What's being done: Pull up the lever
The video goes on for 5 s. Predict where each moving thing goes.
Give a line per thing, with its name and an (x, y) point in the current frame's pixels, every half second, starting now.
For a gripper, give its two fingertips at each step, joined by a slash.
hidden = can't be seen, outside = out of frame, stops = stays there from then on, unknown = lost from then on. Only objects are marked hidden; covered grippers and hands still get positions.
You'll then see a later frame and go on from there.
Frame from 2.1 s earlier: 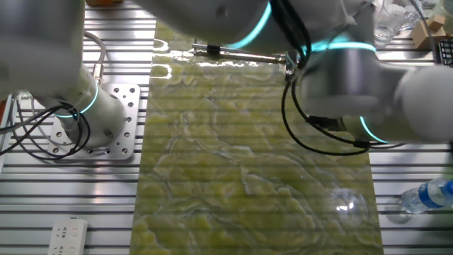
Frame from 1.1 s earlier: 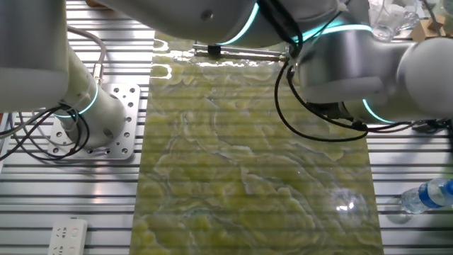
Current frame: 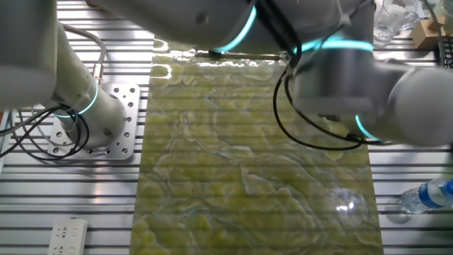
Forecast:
gripper: (318, 108)/(318, 108) (317, 110)/(317, 110) (316, 107)/(316, 107) (318, 103)/(318, 103) (318, 102)/(318, 102) (319, 103)/(319, 103) (323, 104)/(323, 104) (322, 104)/(322, 104) (327, 99)/(327, 99) (327, 99)/(327, 99) (327, 105)/(327, 105)

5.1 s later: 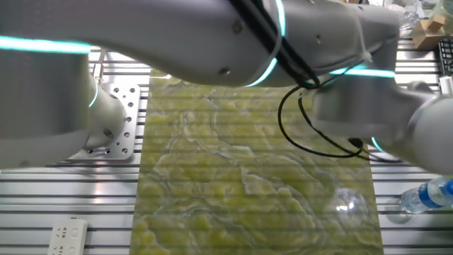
metal lever with red handle: hidden hidden (312, 59) (313, 58) (313, 58) hidden hidden hidden hidden hidden (317, 51)
gripper: (327, 106)/(327, 106) (328, 106)/(328, 106) (328, 103)/(328, 103) (329, 100)/(329, 100) (329, 97)/(329, 97) (330, 96)/(330, 96) (328, 99)/(328, 99) (329, 95)/(329, 95) (332, 89)/(332, 89) (331, 90)/(331, 90) (337, 88)/(337, 88)

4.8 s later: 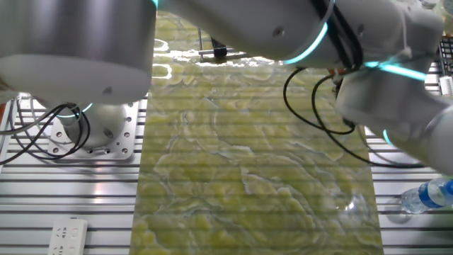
gripper: (334, 90)/(334, 90) (338, 87)/(338, 87) (339, 86)/(339, 86) (344, 87)/(344, 87) (350, 78)/(350, 78) (353, 72)/(353, 72) (349, 64)/(349, 64) (348, 60)/(348, 60) (346, 63)/(346, 63) stops

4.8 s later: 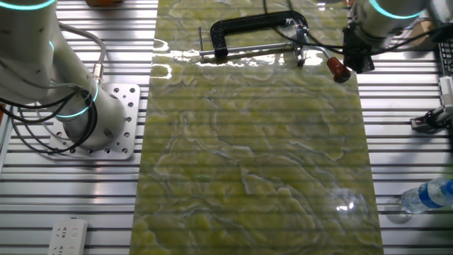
metal lever with red handle: (317, 51) (317, 52) (315, 56) (312, 61) (311, 62) (311, 62) (311, 62) (311, 62) (311, 62) (311, 62) hidden
gripper: (345, 64)/(345, 64) (343, 66)/(343, 66) (338, 70)/(338, 70) (331, 75)/(331, 75) (337, 85)/(337, 85) (339, 105)/(339, 105) (334, 112)/(334, 112) (328, 112)/(328, 112) (321, 106)/(321, 106) (322, 103)/(322, 103) (322, 100)/(322, 100)

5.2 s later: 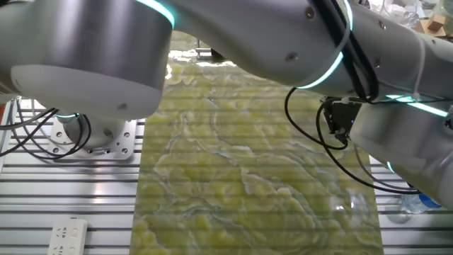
metal lever with red handle: hidden hidden hidden (316, 53) (316, 52) (317, 51) (318, 50) hidden hidden hidden (322, 45)
gripper: (322, 100)/(322, 100) (320, 101)/(320, 101) (322, 98)/(322, 98) (324, 96)/(324, 96) (324, 95)/(324, 95) (326, 96)/(326, 96) (335, 87)/(335, 87) (333, 91)/(333, 91) (344, 78)/(344, 78) (343, 76)/(343, 76) (347, 80)/(347, 80)

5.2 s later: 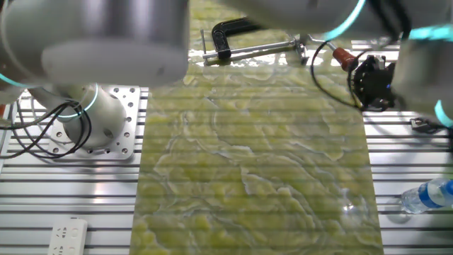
gripper: (349, 80)/(349, 80) (351, 83)/(351, 83) (352, 84)/(352, 84) (353, 88)/(353, 88) (354, 88)/(354, 88) (359, 84)/(359, 84) (360, 80)/(360, 80) (361, 83)/(361, 83) (362, 82)/(362, 82) (378, 77)/(378, 77) (379, 71)/(379, 71)

